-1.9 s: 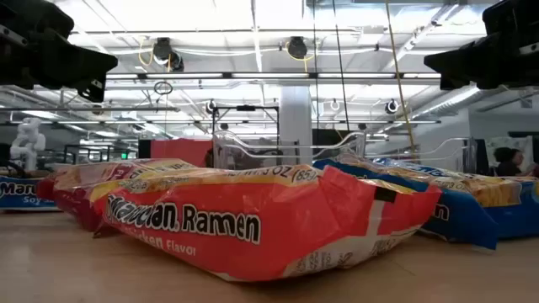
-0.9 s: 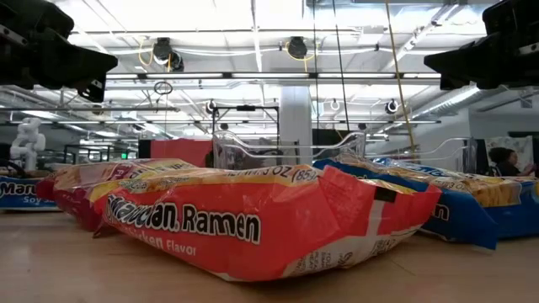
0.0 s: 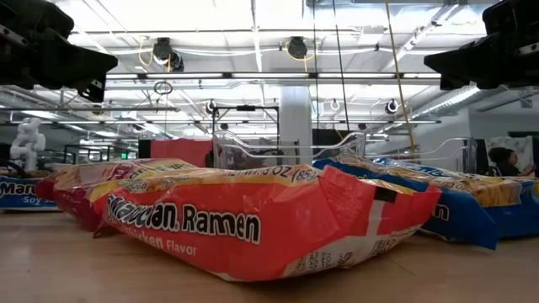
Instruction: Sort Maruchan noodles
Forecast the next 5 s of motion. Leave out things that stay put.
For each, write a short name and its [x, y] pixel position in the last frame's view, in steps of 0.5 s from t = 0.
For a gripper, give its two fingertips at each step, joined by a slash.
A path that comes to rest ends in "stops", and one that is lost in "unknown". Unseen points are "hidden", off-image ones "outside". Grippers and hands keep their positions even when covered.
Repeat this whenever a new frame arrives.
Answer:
robot's left gripper: [115, 62]/[114, 62] [115, 62]/[114, 62] [115, 62]/[114, 62] [115, 62]/[114, 62] [115, 62]/[114, 62] [115, 62]/[114, 62] [115, 62]/[114, 62] [115, 62]/[114, 62] [115, 62]/[114, 62] [116, 62]/[114, 61] [118, 14]/[117, 13]
robot's right gripper: [427, 68]/[427, 68] [427, 67]/[427, 67] [427, 65]/[427, 65] [427, 64]/[427, 64] [427, 66]/[427, 66] [418, 24]/[418, 24] outside outside outside outside [451, 23]/[451, 23]

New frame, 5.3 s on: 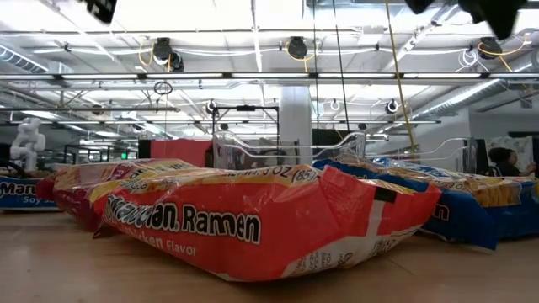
red-orange ramen packet: hidden hidden hidden hidden hidden hidden [482, 140] [435, 87] [374, 34] [322, 5] [301, 1]
robot's right gripper: [511, 36]/[511, 38] outside outside outside outside outside [513, 88]/[513, 88] [438, 19]/[438, 19] outside outside outside

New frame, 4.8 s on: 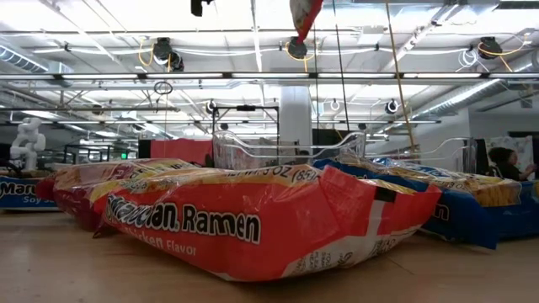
red-orange ramen packet: [307, 2] [292, 0] [271, 0] [276, 0] [280, 0] [283, 0] [285, 0] [286, 0] [293, 0] [295, 3] [302, 15]
robot's left gripper: outside outside outside outside outside outside [278, 2]/outside outside [289, 3]/outside [289, 10]/outside [287, 16]/outside
robot's right gripper: outside outside outside outside outside outside outside/[307, 5] outside outside outside outside

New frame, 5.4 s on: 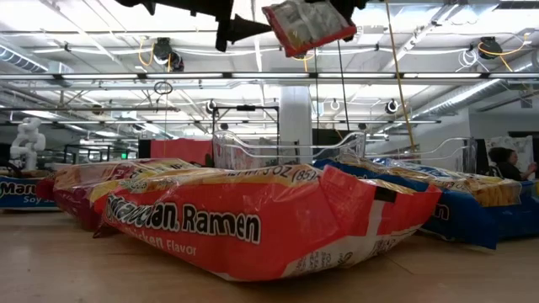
red-orange ramen packet: [309, 25] [341, 54] [385, 86] [411, 102] [426, 121] [441, 141] hidden hidden hidden hidden hidden
robot's left gripper: [272, 28]/outside [237, 47]/[250, 17] [213, 46]/[226, 18] [210, 49]/[223, 22] [210, 49]/[223, 22] [213, 44]/[225, 15] [214, 43]/[226, 13] [213, 43]/[225, 15] [209, 50]/[222, 22] [137, 103]/[159, 86] [79, 154]/[119, 142]
robot's right gripper: [306, 2]/[306, 11] [334, 40]/[336, 46] [379, 69]/[384, 70] [400, 85]/[405, 85] [419, 104]/[424, 101] [423, 123]/[426, 120] [423, 138]/[428, 132] [407, 145]/[415, 142] [391, 134]/[403, 137] [365, 110]/[375, 118] [364, 98]/[374, 107]

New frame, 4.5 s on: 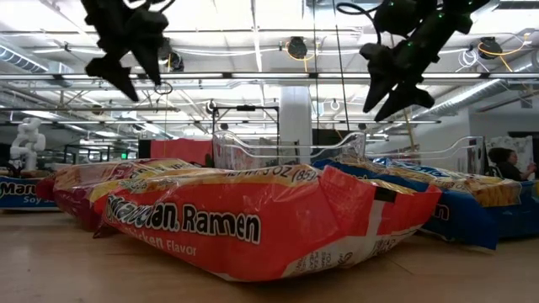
red-orange ramen packet: hidden hidden hidden hidden hidden hidden [154, 157] [166, 128] [181, 86] [188, 65] [203, 65]
robot's left gripper: [137, 103]/[159, 86] [79, 154]/[119, 142] [89, 172]/[121, 157] [96, 200]/[118, 188] [101, 203]/[110, 199] [131, 189]/[131, 189] [155, 158]/[155, 158] [178, 100]/[178, 100] [191, 51]/[191, 51] [196, 27]/[196, 27] [209, 24]/[209, 24]
robot's right gripper: [365, 110]/[375, 118] [364, 98]/[374, 107] [365, 98]/[374, 108] [365, 100]/[374, 108] [364, 100]/[374, 108] [360, 94]/[371, 104] [355, 86]/[365, 97] [338, 72]/[346, 84] [310, 7]/[316, 27] outside/[261, 3] outside/[227, 21]

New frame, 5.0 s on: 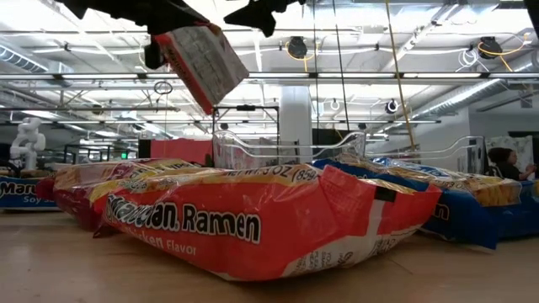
red-orange ramen packet: [203, 65] [214, 61] [216, 54] [217, 50] [225, 51] [240, 51] [292, 74] [339, 74] [376, 91] [416, 127] [416, 139]
robot's left gripper: [209, 24]/[209, 24] [218, 17]/[218, 17] [221, 6]/[221, 6] [221, 6]/[221, 6] [222, 17]/[222, 1] [218, 24]/outside [212, 36]/[215, 13] [209, 44]/[213, 21] [206, 49]/[210, 25] stops
robot's right gripper: outside/[227, 21] [222, 19]/[218, 39] [227, 37]/[220, 51] [225, 40]/[221, 49] [225, 47]/[223, 54] [241, 43]/[240, 50] [293, 75]/[294, 78] [336, 75]/[339, 75] [376, 90]/[379, 87] [418, 130]/[418, 126] [415, 141]/[415, 136]

